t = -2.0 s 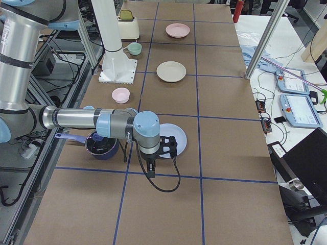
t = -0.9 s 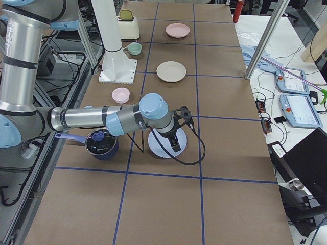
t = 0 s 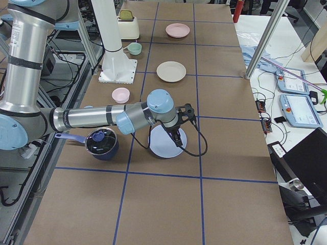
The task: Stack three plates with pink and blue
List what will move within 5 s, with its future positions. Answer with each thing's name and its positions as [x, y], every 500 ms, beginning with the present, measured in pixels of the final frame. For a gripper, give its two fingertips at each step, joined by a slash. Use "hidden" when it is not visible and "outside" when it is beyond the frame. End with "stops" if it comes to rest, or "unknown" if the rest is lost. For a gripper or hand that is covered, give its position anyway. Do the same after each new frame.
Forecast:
pink plate: [178, 30] [178, 30] [178, 30] [177, 31] [175, 32] [179, 31] [183, 40] [178, 51] [174, 63] [172, 67] [171, 70]
robot's left gripper: [188, 2]/[185, 6] [183, 17]/[182, 20] [180, 23]/[179, 26] [179, 26]/[179, 27] [178, 27]/[178, 27] [183, 25]/[183, 25] [185, 34]/[185, 34] [179, 52]/[179, 52] [175, 57]/[175, 57] [174, 59]/[174, 59] [180, 50]/[178, 53]

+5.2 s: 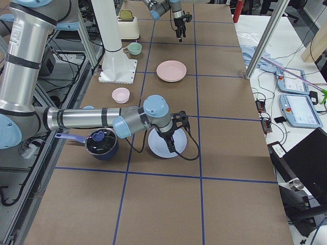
blue plate: [168, 140] [168, 140] [168, 140] [168, 140] [168, 140] [173, 127] [180, 110] [184, 93] [177, 77] [171, 65] [171, 68]
robot's left gripper: [185, 39]/[181, 44] [191, 16]/[185, 21] [191, 12]/[185, 17] [191, 12]/[185, 17] [191, 12]/[185, 17] [191, 12]/[185, 17] [193, 5]/[188, 10] outside outside outside outside
robot's right gripper: [169, 133]/[174, 149] [164, 144]/[167, 160] [163, 148]/[165, 162] [163, 151]/[165, 159] [165, 153]/[166, 159] [167, 150]/[167, 151] [178, 130]/[178, 131] [188, 103]/[189, 104] [181, 81]/[181, 82] [170, 73]/[170, 74] [169, 75]/[169, 75]

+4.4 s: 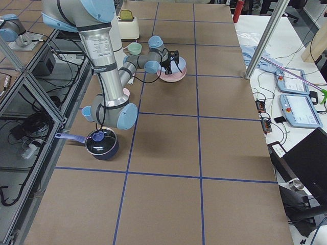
robot's right gripper: [171, 74]/[171, 74] [169, 75]/[169, 75] [171, 76]/[171, 77] [175, 72]/[175, 80] [190, 78]/[194, 88] [195, 99]/[203, 111] [176, 137]/[184, 152] [160, 157]/[163, 175] [160, 159]/[164, 177] stops

